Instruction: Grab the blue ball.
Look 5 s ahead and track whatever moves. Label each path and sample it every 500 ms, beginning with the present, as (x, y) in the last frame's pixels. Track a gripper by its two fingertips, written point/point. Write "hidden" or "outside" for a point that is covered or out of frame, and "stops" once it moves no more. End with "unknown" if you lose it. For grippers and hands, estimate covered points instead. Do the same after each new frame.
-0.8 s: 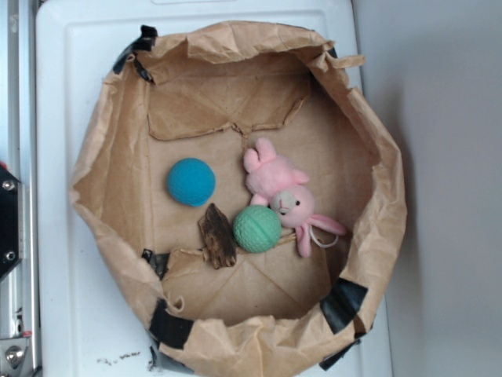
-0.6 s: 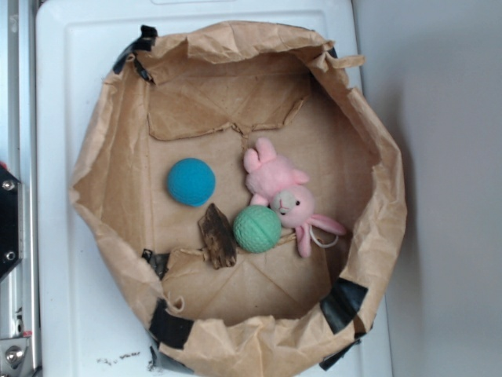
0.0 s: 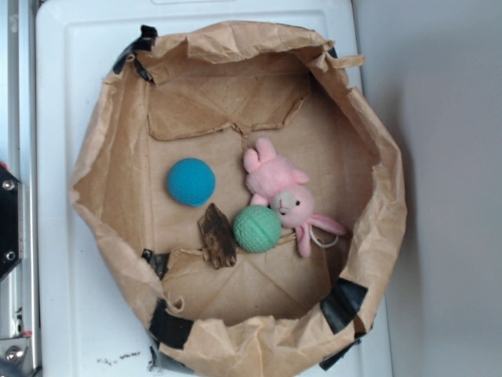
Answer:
blue ball: (191, 181) (191, 181) (191, 181) (191, 181) (191, 181) (191, 181) (191, 181) hidden hidden hidden (191, 168)
green ball: (257, 229) (257, 229) (257, 229) (257, 229) (257, 229) (257, 229) (257, 229) (257, 229) (262, 229) (271, 226) (274, 222)
pink plush bunny: (285, 193) (285, 193) (285, 193) (285, 193) (285, 193) (285, 193) (285, 193) (285, 193) (287, 193) (293, 188) (296, 183)
dark piece of wood: (217, 236) (217, 236) (217, 236) (217, 236) (217, 236) (217, 236) (217, 236) (217, 236) (224, 237) (231, 238) (233, 239)
black robot gripper: outside outside (141, 122)/(141, 208) (141, 122)/(141, 208) (185, 127)/(179, 210) (226, 130)/(215, 206) (221, 126)/(212, 196) (197, 141)/(194, 204) (207, 149)/(204, 210) (221, 154)/(217, 210) (218, 141)/(213, 190)

